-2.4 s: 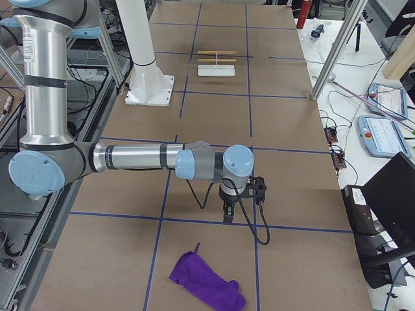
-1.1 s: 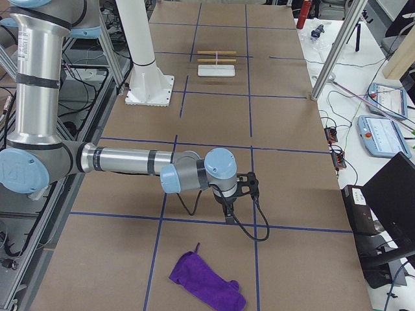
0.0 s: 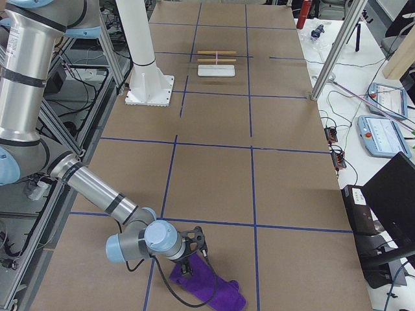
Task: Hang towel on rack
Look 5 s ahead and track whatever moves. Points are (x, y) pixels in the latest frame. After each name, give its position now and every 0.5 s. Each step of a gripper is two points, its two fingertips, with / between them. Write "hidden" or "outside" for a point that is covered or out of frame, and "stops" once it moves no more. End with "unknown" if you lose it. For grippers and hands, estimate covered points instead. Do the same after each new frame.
purple towel: (206, 283) (206, 283) (207, 283) (208, 283) (211, 284) (216, 285) (225, 244) (231, 187) (238, 131) (237, 90) (231, 72)
right gripper: (187, 277)/(189, 273) (173, 286)/(176, 283) (172, 288)/(175, 285) (174, 289)/(176, 285) (183, 284)/(186, 280) (197, 274)/(200, 271) (223, 225)/(226, 223) (231, 167)/(235, 165) (240, 109)/(243, 107) (238, 70)/(241, 68) (230, 55)/(233, 53)
left gripper: outside outside outside outside outside outside outside outside (248, 16)/(252, 14) (245, 26)/(250, 24) (239, 41)/(246, 40)

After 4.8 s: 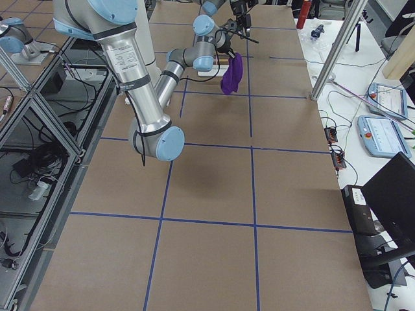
purple towel: (232, 75) (229, 69) (228, 69) (228, 69) (228, 69) (229, 70) (225, 64) stops
right gripper: (232, 57)/(235, 56) (228, 51)/(230, 49) (226, 50)/(229, 49) (225, 50)/(228, 49) (226, 64)/(229, 63) (229, 87)/(231, 86) (233, 113)/(235, 111) (235, 136)/(238, 134) (233, 163)/(236, 160) (230, 202)/(235, 199) (226, 211)/(230, 208)
left gripper: (242, 38)/(248, 36) (236, 46)/(243, 45) (234, 47)/(240, 47) (234, 47)/(237, 47) (231, 45)/(233, 44) (227, 40)/(229, 39) (220, 37)/(222, 36) (217, 38)/(219, 38) (219, 36)/(223, 34) (226, 20)/(232, 16) outside

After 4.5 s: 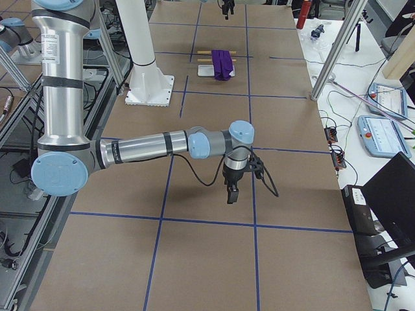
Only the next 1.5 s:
right gripper: (230, 203)/(235, 201) (226, 211)/(229, 208) (222, 219)/(224, 216) (219, 225)/(220, 222)

